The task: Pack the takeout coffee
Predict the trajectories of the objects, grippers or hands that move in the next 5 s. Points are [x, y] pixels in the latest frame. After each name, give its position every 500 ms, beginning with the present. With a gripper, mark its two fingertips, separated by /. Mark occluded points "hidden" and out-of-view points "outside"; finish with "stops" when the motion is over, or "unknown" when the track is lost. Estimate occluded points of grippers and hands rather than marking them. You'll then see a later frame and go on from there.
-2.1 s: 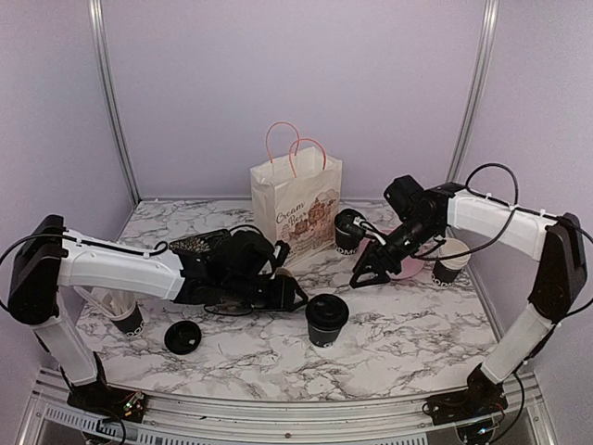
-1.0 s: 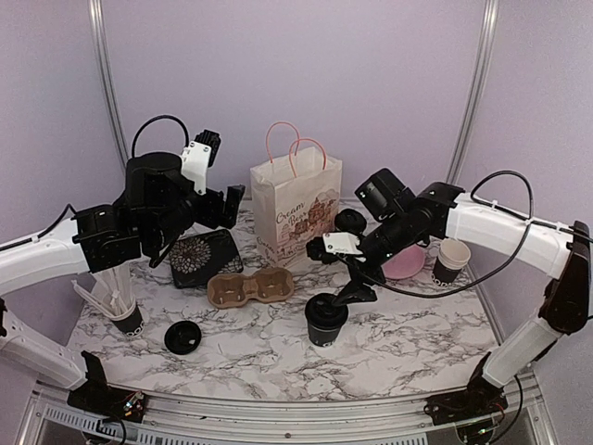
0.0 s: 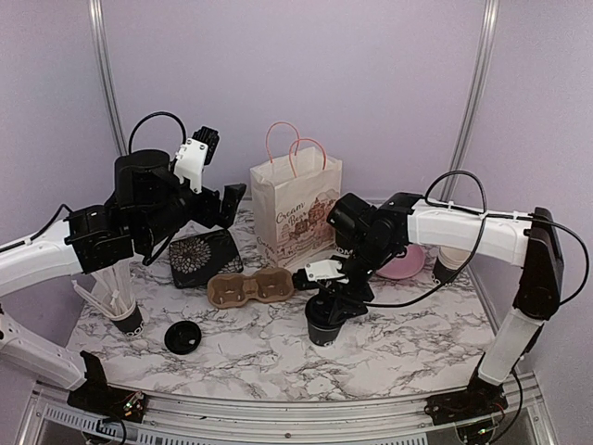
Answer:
black lidded coffee cup: [326, 320] [337, 303] [359, 269] [354, 265] stops
paper bag with orange handles: [296, 208] [296, 208] [296, 208] [296, 208] [296, 208] [296, 208] [296, 208] [282, 184] [284, 169] [330, 246] [340, 313]
robot's left gripper: [202, 171]/[244, 188] [203, 171]/[245, 189] [204, 172]/[246, 190] [205, 173]/[247, 192] [222, 146]/[256, 155] [248, 146]/[271, 150] [258, 152]/[277, 152] [270, 145]/[270, 145] [260, 84]/[261, 84] [328, 193]/[328, 194] [340, 252]/[340, 253]
robot's right gripper: [331, 323]/[322, 295] [343, 304]/[338, 279] [360, 266]/[365, 246] [350, 264]/[362, 241] [359, 245]/[371, 219] [368, 278]/[374, 247] [368, 273]/[372, 242] [371, 276]/[374, 243] [383, 256]/[390, 223] [430, 212]/[446, 194] [429, 213]/[442, 196]

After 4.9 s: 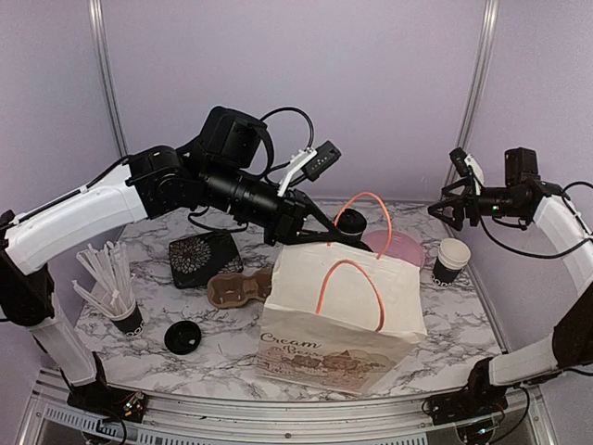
paper bag with orange handles: [340, 315] [339, 309] [348, 303] [351, 302] [351, 302] [351, 302] [351, 302] [351, 302] [351, 302] [352, 303] [354, 306]
brown cardboard cup carrier: [250, 287] [250, 287] [250, 287] [250, 287] [250, 287] [250, 287] [252, 287] [257, 260] [278, 210] [322, 187] [349, 196]
robot's left gripper: [338, 236]/[338, 237] [346, 259]/[346, 259] [327, 230]/[339, 237] [235, 208]/[249, 218] [244, 271]/[252, 282] [247, 279]/[253, 290] [249, 282]/[254, 291] [256, 268]/[260, 276] [262, 197]/[267, 207] [316, 186]/[318, 197] [353, 194]/[356, 203]
robot's right gripper: [429, 210]/[443, 193] [428, 221]/[441, 201] [428, 226]/[439, 206] [426, 236]/[435, 214] [424, 265]/[422, 235] [416, 274]/[412, 243] [413, 277]/[408, 246] [416, 269]/[411, 238] [402, 240]/[393, 208] [386, 219]/[376, 190] [411, 217]/[406, 186]

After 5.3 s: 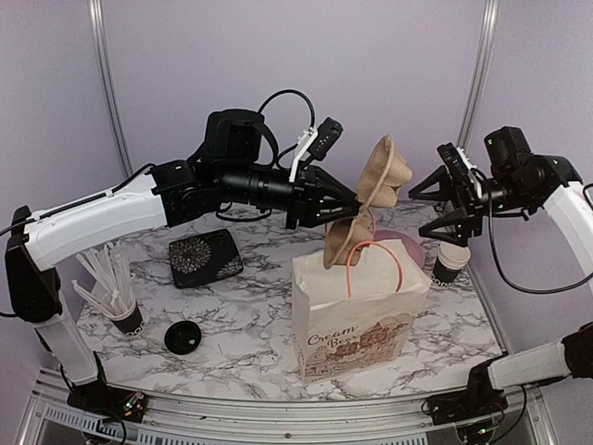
paper bag with orange handles: [356, 309] [356, 309] [356, 309] [355, 311] [347, 314] [327, 315] [320, 314] [320, 310] [322, 306] [322, 304] [324, 309]
brown cardboard cup carrier: [368, 202] [370, 202] [369, 237] [353, 268] [348, 278] [329, 286] [322, 302] hidden hidden hidden hidden
robot's left gripper: [358, 202]/[360, 210] [360, 201]/[364, 208] [357, 245]/[362, 253] [343, 269]/[349, 278] [337, 280]/[344, 290] [320, 285]/[328, 295] [311, 297]/[319, 307] [311, 297]/[322, 308] [318, 269]/[334, 284] [289, 190]/[311, 206] [285, 201]/[297, 209]
robot's right gripper: [419, 232]/[410, 196] [414, 314]/[384, 268] [430, 327]/[389, 272] [444, 297]/[412, 230] [428, 266]/[412, 206] [410, 245]/[406, 200] [407, 260]/[402, 217] [405, 265]/[401, 222] stops

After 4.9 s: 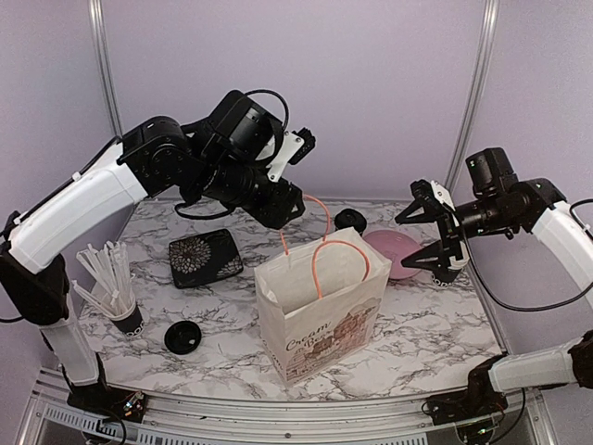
paper bag with orange handles: [322, 304] [339, 338] [357, 372] [343, 366] [334, 314] [325, 299] [322, 299] [303, 297] [278, 297] stops
brown cardboard cup carrier: hidden hidden [337, 359] hidden [327, 337] hidden hidden hidden hidden hidden hidden
robot's left gripper: [282, 199]/[301, 212] [317, 211]/[318, 211] [362, 304]/[363, 304] [360, 306]/[360, 306] [292, 206]/[297, 211] [273, 210]/[293, 226] [287, 244]/[291, 248] [259, 251]/[260, 251] [236, 247]/[237, 248] [232, 249]/[240, 257] [232, 250]/[240, 258]
robot's right gripper: [403, 262]/[397, 221] [402, 256]/[400, 217] [412, 240]/[415, 211] [411, 242]/[412, 214] [411, 248]/[415, 220] [411, 251]/[415, 223] [412, 253]/[415, 225] [384, 245]/[390, 221] [364, 253]/[371, 229] [355, 264]/[359, 238] [356, 265]/[360, 242]

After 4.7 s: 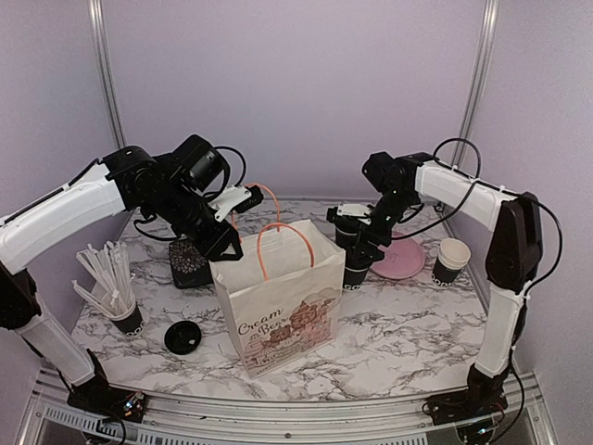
black lidded coffee cup: [354, 265] [354, 263] [355, 249] [356, 235] [363, 203] [366, 176] [351, 209] [341, 240] [332, 272] [351, 275] [359, 280]
paper bag with orange handles: [280, 297] [281, 295] [285, 288] [288, 281] [294, 272] [299, 268] [302, 274] [303, 277] [304, 280] [333, 275] [349, 272]
brown cardboard cup carrier: hidden hidden hidden hidden hidden hidden [296, 299] [296, 302] [296, 305] [318, 291] [331, 293]
robot's left gripper: [232, 249]/[240, 257] [233, 250]/[240, 258] [233, 252]/[241, 260] [249, 248]/[253, 252] [267, 227]/[267, 227] [275, 235]/[275, 236] [276, 237]/[277, 237] [282, 239]/[283, 239] [281, 236]/[285, 243] [307, 220]/[318, 250] [304, 224]/[313, 246]
robot's right gripper: [356, 265]/[360, 239] [356, 268]/[359, 245] [353, 271]/[354, 249] [360, 260]/[361, 238] [374, 212]/[377, 184] [400, 170]/[401, 132] [371, 226]/[363, 186] [344, 249]/[335, 212] [343, 278]/[331, 243] [360, 295]/[348, 258] [364, 300]/[351, 264]

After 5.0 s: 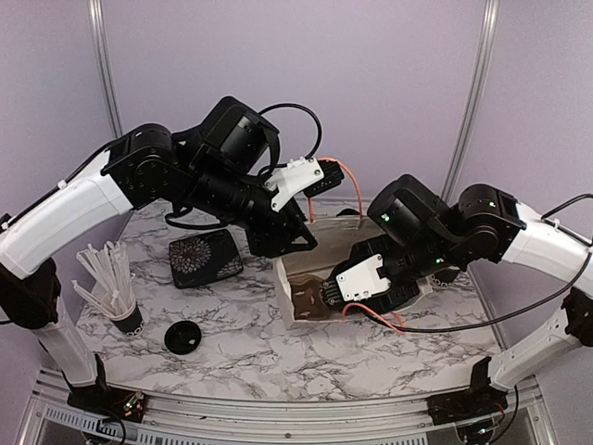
black lidded coffee cup: [359, 281] [354, 291] [354, 291] [354, 291] [365, 298] [363, 322] [360, 326] [354, 328] [350, 330] [350, 325] [347, 322]
paper bag with orange handles: [349, 273] [334, 291] [332, 297] [334, 299] [344, 321] [348, 340] [350, 341] [350, 341] [350, 341] [349, 339] [346, 334]
brown cardboard cup carrier: [331, 294] [323, 315] [320, 314] [321, 315] [333, 321] [333, 335] [332, 337] [332, 337] [332, 336] [332, 333] [332, 328]
robot's left gripper: [304, 225]/[313, 245] [290, 236]/[301, 250] [283, 262]/[294, 282] [284, 233]/[292, 259] [270, 198]/[288, 210] [293, 245]/[309, 255] [301, 267]/[316, 275] [303, 278]/[317, 286] [306, 284]/[318, 291] [307, 286]/[319, 293] [308, 289]/[319, 295]
robot's right gripper: [363, 300]/[351, 264] [353, 308]/[340, 273] [353, 306]/[340, 272] [357, 306]/[344, 273] [379, 318]/[365, 284] [393, 340]/[379, 307] [383, 337]/[371, 305] [378, 336]/[367, 304] [374, 336]/[364, 306] [370, 336]/[359, 306] [366, 336]/[355, 307]

